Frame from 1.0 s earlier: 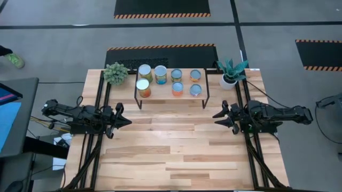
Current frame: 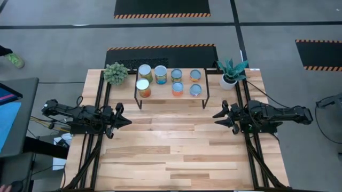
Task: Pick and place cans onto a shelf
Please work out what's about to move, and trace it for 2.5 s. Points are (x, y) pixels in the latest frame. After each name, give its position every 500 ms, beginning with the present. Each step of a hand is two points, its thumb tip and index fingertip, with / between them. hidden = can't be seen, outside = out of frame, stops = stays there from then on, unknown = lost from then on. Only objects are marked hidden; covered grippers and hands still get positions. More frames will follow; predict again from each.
human hand: (0, 191)/(3, 186) (2, 187)/(8, 184) (3, 189)/(8, 185) (3, 191)/(8, 186) (3, 191)/(9, 185) (3, 191)/(11, 185)

